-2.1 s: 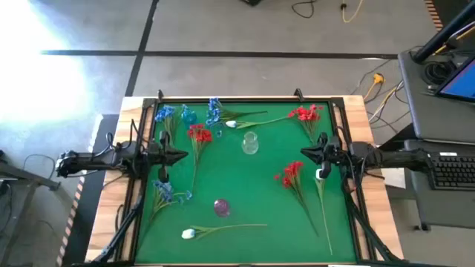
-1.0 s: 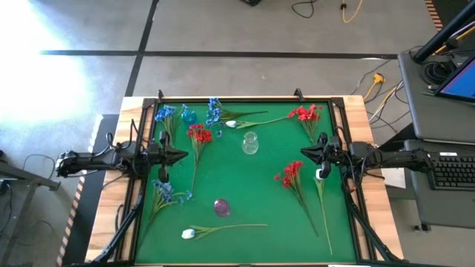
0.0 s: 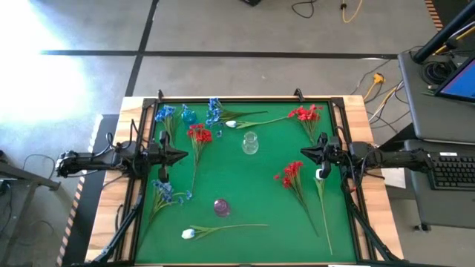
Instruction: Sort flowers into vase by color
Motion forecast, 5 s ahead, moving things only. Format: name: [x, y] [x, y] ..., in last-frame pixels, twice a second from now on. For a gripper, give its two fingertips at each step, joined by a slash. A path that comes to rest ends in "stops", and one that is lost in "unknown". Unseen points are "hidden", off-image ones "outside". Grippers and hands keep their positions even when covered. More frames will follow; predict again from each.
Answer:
robot's left gripper: [188, 155]/[188, 155] [188, 155]/[188, 155] [188, 155]/[188, 155] [188, 155]/[188, 155] [178, 143]/[178, 143] [190, 141]/[190, 141] [200, 149]/[200, 149] [202, 146]/[202, 146] [204, 146]/[204, 146] stops
robot's right gripper: [299, 153]/[299, 152] [299, 153]/[299, 152] [299, 153]/[299, 152] [300, 151]/[300, 150] [303, 144]/[303, 143] [301, 134]/[301, 134] [292, 142]/[292, 141] [295, 168]/[301, 165] [295, 189]/[306, 181] [288, 194]/[298, 186] [290, 191]/[292, 190]

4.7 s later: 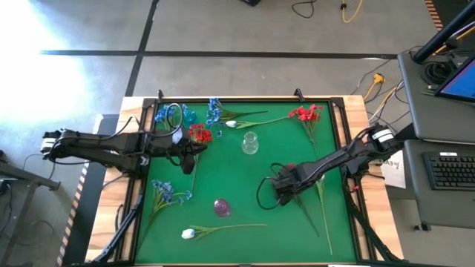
red flower bunch: [295, 185] [292, 185] [276, 151] [278, 126] [282, 111] [281, 110] [280, 111] [274, 112] [270, 115] [267, 118] [265, 121]
robot's right gripper: [289, 193]/[296, 188] [287, 189]/[288, 189] [270, 155]/[271, 154] [268, 127]/[268, 126] [270, 112]/[271, 111] [268, 114]/[268, 112] [268, 114]/[269, 113] [262, 114]/[262, 113] [259, 117]/[260, 116] [257, 123]/[260, 116] [256, 128]/[261, 116]

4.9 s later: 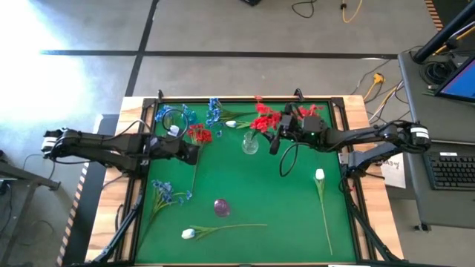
robot's left gripper: [199, 147]/[199, 147] [195, 146]/[195, 146] [187, 145]/[187, 145] [183, 143]/[183, 143] [173, 135]/[176, 135] [167, 135]/[177, 135] [173, 147]/[183, 150] [183, 151]/[192, 155] [173, 142]/[181, 144] [168, 138]/[176, 139] [169, 139]/[176, 140]

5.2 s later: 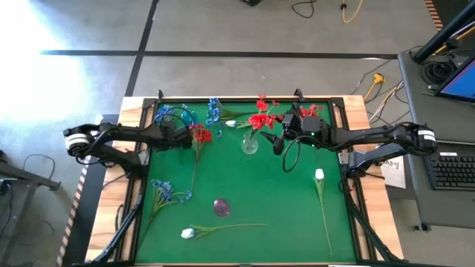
blue flower bunch: [169, 125] [169, 125] [169, 124] [170, 114] [183, 94] [201, 112] [200, 127] [199, 151] [217, 169] [229, 187] [231, 193]
robot's left gripper: [170, 139]/[174, 140] [168, 141]/[168, 141] [169, 139]/[169, 139] [167, 132]/[167, 132] [175, 113]/[175, 113] [198, 126]/[198, 126] [200, 145]/[200, 145] [207, 165]/[207, 165] [223, 179]/[223, 179] [225, 199]/[225, 199] [226, 196]/[226, 196]
robot's right gripper: [261, 131]/[268, 117] [261, 131]/[268, 117] [261, 131]/[268, 117] [261, 131]/[268, 117] [261, 131]/[268, 117] [261, 131]/[268, 117] [267, 126]/[274, 112] [275, 131]/[281, 120] [279, 139]/[284, 129] stops

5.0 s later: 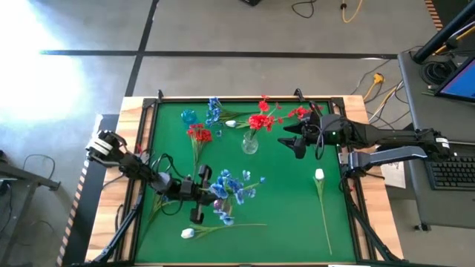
blue flower bunch: [231, 193] [238, 202] [237, 200] [244, 193] [245, 188] [242, 192] [234, 197] stops
robot's left gripper: [226, 196]/[226, 196] [229, 200]/[229, 200] [228, 199]/[228, 200] [228, 196]/[227, 200] [228, 196]/[227, 200] [223, 196]/[223, 200] [211, 190]/[210, 194] [202, 172]/[202, 176] [199, 158]/[200, 161] [197, 144]/[198, 147] [198, 141]/[200, 145]
robot's right gripper: [278, 139]/[283, 129] [279, 139]/[284, 129] [278, 139]/[284, 129] [278, 139]/[283, 129] [278, 139]/[284, 129] [278, 139]/[284, 129] [278, 139]/[284, 130] [288, 149]/[297, 145] [296, 163]/[309, 159] [307, 175]/[320, 170] [317, 190]/[331, 185]

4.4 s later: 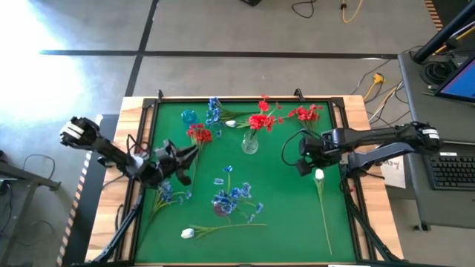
white tulip: [322, 199] [322, 199] [322, 199] [322, 199] [307, 180] [292, 162] [277, 147] [255, 141] [238, 135] [230, 123] [209, 102]
robot's left gripper: [197, 147]/[199, 150] [198, 142]/[200, 145] [205, 151]/[206, 155] [205, 136]/[206, 140] [209, 138]/[209, 142] [219, 139]/[219, 145] [226, 143]/[224, 155] [243, 143]/[241, 154] [242, 145]/[241, 151] [240, 145]/[240, 145] [216, 117]/[216, 117]
robot's right gripper: [304, 173]/[317, 168] [315, 187]/[328, 182] [313, 192]/[327, 188] [317, 190]/[322, 188] [313, 189]/[313, 189] [290, 170]/[290, 170] [274, 149]/[274, 148] [246, 147]/[246, 147] [235, 137]/[235, 136] [235, 138]/[235, 132] [255, 134]/[258, 120]

